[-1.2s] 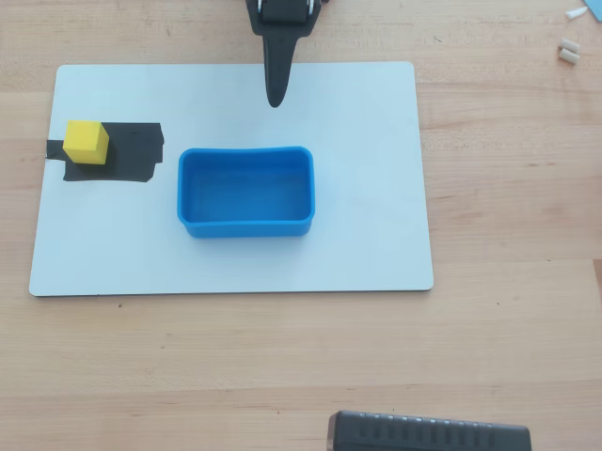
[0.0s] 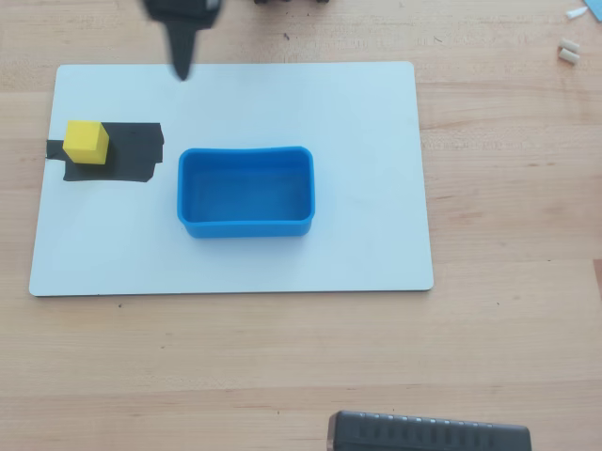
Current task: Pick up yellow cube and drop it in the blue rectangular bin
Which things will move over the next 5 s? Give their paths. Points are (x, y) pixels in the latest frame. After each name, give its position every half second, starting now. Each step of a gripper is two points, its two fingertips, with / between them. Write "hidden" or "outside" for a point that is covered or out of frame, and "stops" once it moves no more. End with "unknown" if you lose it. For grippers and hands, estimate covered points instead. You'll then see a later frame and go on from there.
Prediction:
yellow cube: (87, 142) (87, 142) (87, 142) (87, 142) (93, 137) (125, 126) (183, 143) (240, 160) (286, 176) (287, 190) (288, 203)
gripper: (182, 75)/(182, 75) (87, 106)/(87, 106) (79, 98)/(65, 145) (80, 119)/(67, 168) (94, 126)/(88, 153) (128, 106)/(121, 134) (241, 92)/(240, 122) (266, 161)/(267, 186) (285, 170)/(290, 197) (291, 123)/(296, 143) (298, 94)/(298, 94)

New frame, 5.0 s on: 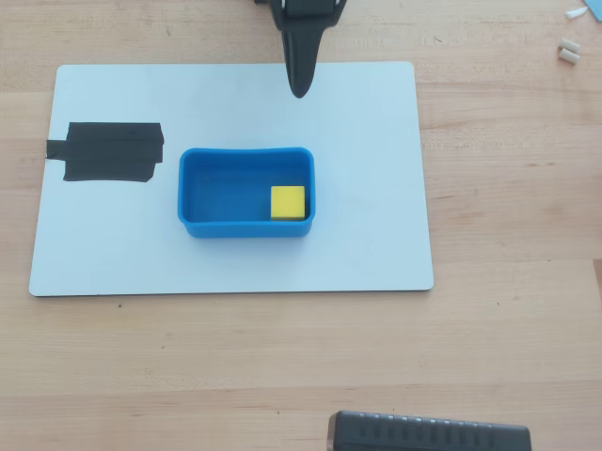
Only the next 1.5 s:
gripper: (298, 94)/(298, 94) (294, 107)/(294, 107) stops

